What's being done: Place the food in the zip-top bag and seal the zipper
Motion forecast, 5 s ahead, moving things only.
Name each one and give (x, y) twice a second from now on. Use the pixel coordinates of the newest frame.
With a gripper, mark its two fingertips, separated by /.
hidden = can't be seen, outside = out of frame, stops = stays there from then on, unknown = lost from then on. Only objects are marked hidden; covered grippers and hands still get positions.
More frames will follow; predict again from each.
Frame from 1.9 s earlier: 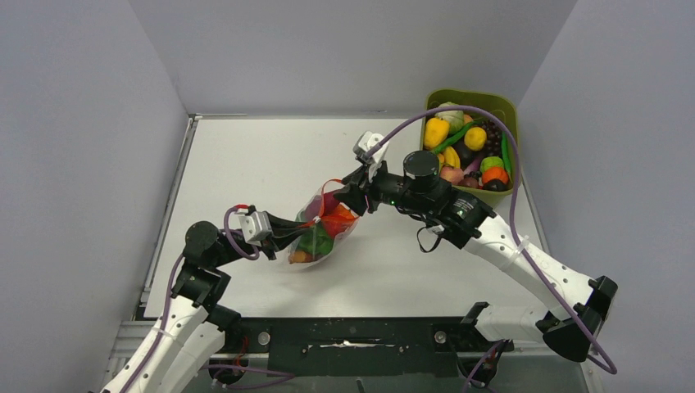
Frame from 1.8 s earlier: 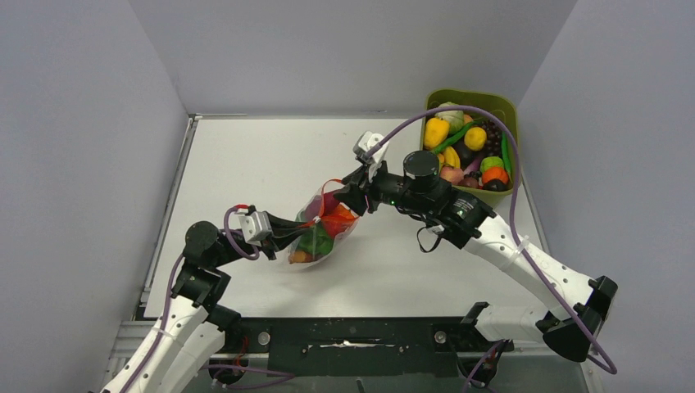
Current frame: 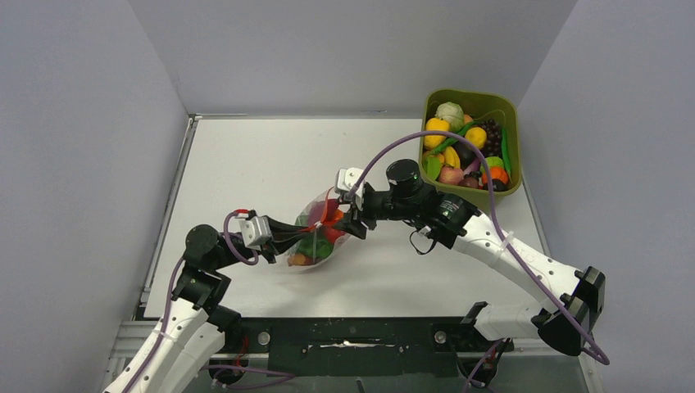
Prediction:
clear zip-top bag with red zipper, filled with toy food: (319, 230) (321, 230) (322, 232) (331, 239) (341, 242) (360, 230) (354, 234) (348, 237) (343, 240) (339, 239) (334, 236)
robot's left gripper: (310, 230)/(310, 230) (312, 232)/(312, 232) (312, 233)/(312, 233) (308, 228)/(308, 228) (301, 223)/(301, 223) (300, 221)/(301, 223) (312, 209)/(317, 225) (319, 211)/(322, 226) (324, 221)/(326, 227) (321, 223)/(321, 223) (315, 222)/(315, 222)
robot's right gripper: (331, 225)/(334, 205) (322, 232)/(320, 218) (317, 231)/(317, 228) (323, 225)/(323, 223) (341, 216)/(340, 214) (362, 214)/(362, 213) (350, 220)/(350, 219) (338, 226)/(337, 225) (332, 225)/(331, 224) (331, 222)/(331, 220) (347, 219)/(347, 217)

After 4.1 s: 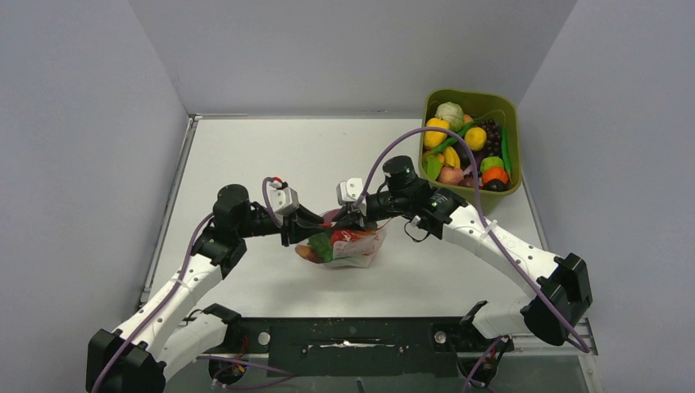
clear zip-top bag with red zipper, filled with toy food: (342, 240) (337, 239) (333, 236) (330, 235) (330, 237) (337, 248) (348, 248) (343, 193) (341, 140) (344, 158) (352, 155)
robot's left gripper: (325, 223)/(326, 227) (320, 223)/(320, 223) (314, 222)/(314, 222) (307, 221)/(307, 221) (305, 220)/(305, 220) (289, 204)/(301, 218) (282, 201)/(297, 216) (279, 201)/(294, 216) (279, 205)/(294, 219) (278, 206)/(294, 217) (264, 203)/(286, 207)
robot's right gripper: (331, 225)/(331, 224) (332, 222)/(332, 220) (351, 218)/(350, 216) (371, 212)/(371, 210) (379, 213)/(379, 211) (379, 216)/(379, 214) (371, 203)/(371, 201) (351, 150)/(351, 149) (360, 124)/(361, 122) (350, 179)/(350, 178) (346, 200)/(357, 172)

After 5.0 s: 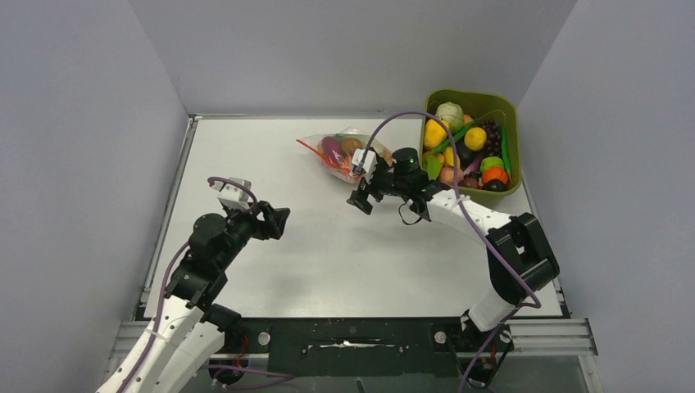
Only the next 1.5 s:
robot's left gripper: (265, 204)/(287, 208) (248, 194)/(272, 194) stops
robot's right gripper: (347, 200)/(357, 172) (347, 190)/(368, 171) (384, 178)/(413, 172) (398, 182)/(428, 182)

